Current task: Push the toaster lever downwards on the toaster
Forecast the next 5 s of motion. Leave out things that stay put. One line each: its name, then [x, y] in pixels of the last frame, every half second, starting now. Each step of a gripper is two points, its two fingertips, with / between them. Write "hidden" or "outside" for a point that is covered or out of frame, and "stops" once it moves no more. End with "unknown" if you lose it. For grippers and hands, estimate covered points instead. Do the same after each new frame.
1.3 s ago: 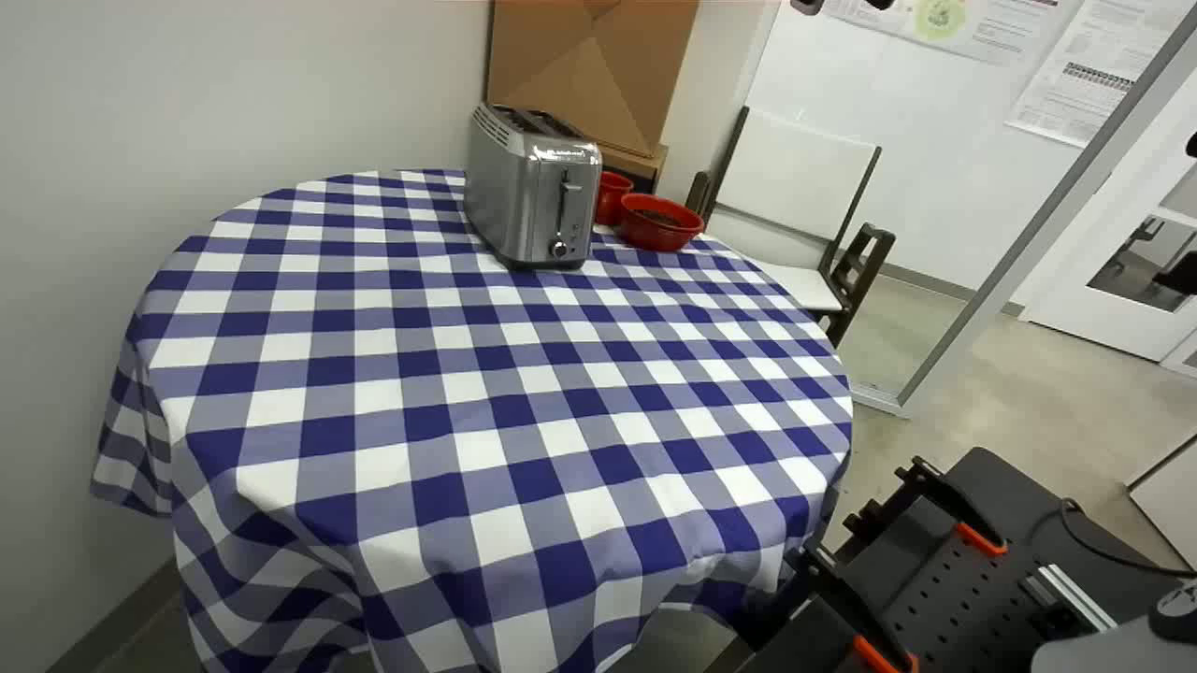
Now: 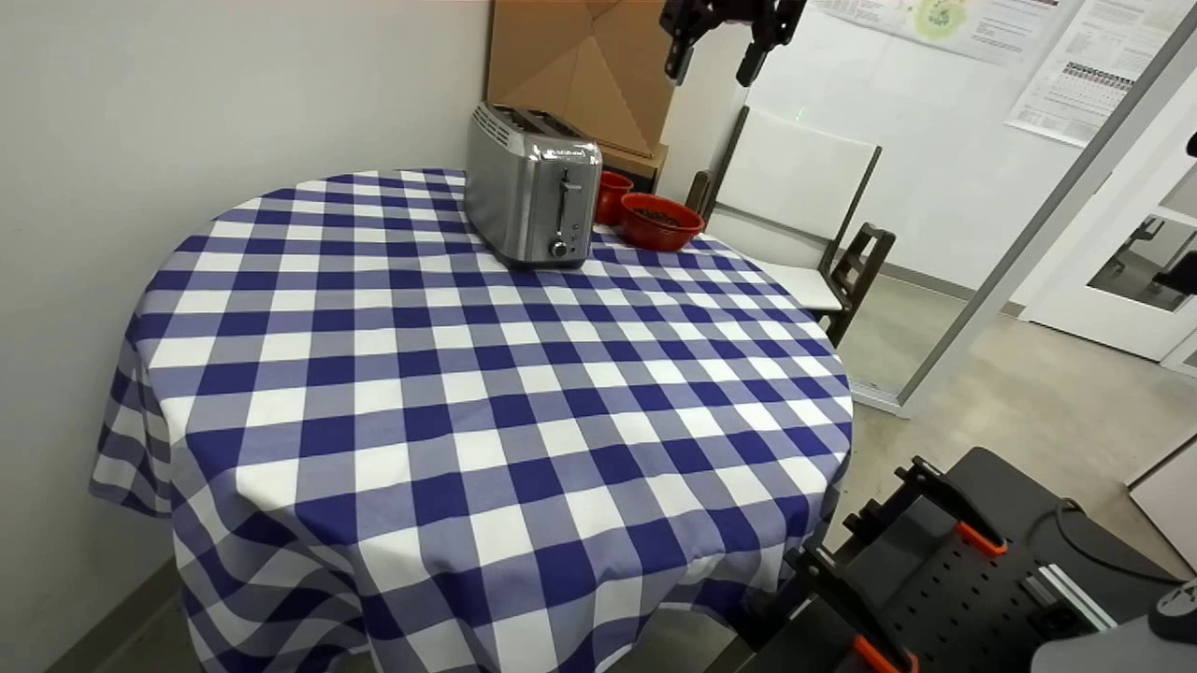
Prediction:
toaster lever: [570, 185] [570, 185] [570, 185] [570, 185] [570, 185] [570, 185] [570, 185] [570, 193] [566, 215] [563, 230] [563, 229]
gripper: [739, 81]/[675, 81] [657, 97]/[606, 96] [598, 111]/[582, 111] [568, 142]/[567, 142] [564, 146]/[563, 146] [564, 146]/[564, 146] [572, 157]/[571, 158] [572, 182]/[571, 182] [567, 201]/[566, 202] [566, 226]/[566, 226] [573, 226]/[571, 227]

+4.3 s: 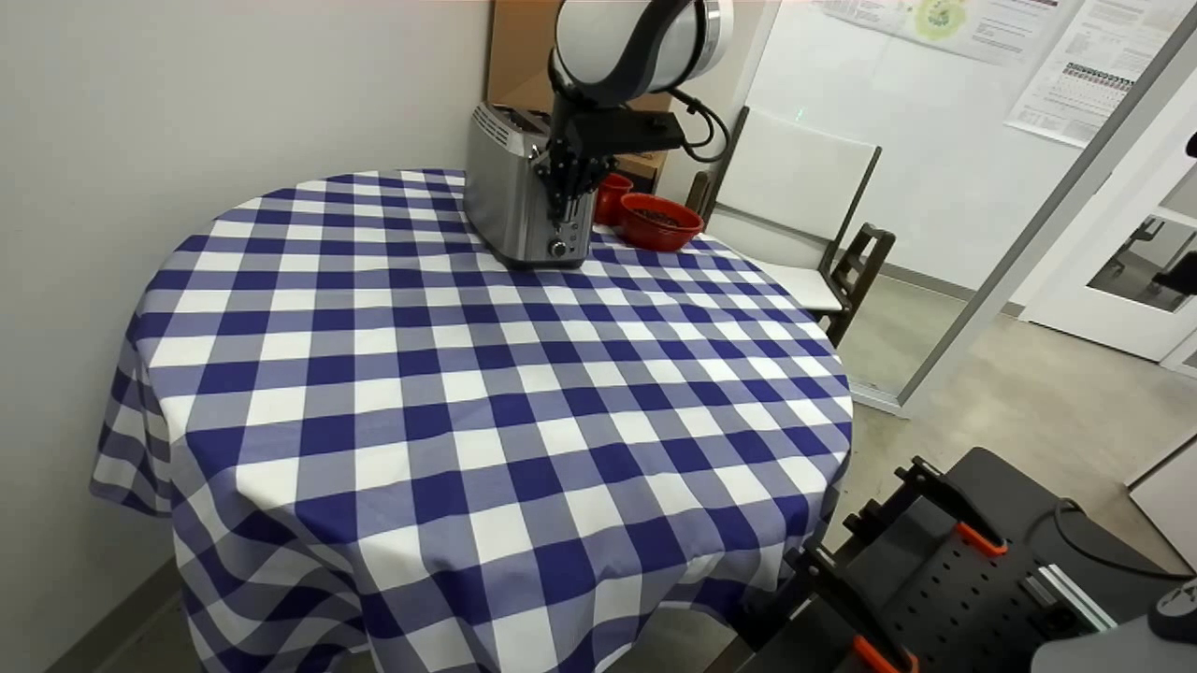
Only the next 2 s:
gripper: [566, 217]/[565, 217] [569, 227]/[569, 227] [577, 221]/[561, 221] [596, 136]/[542, 125] [649, 122]/[587, 115]

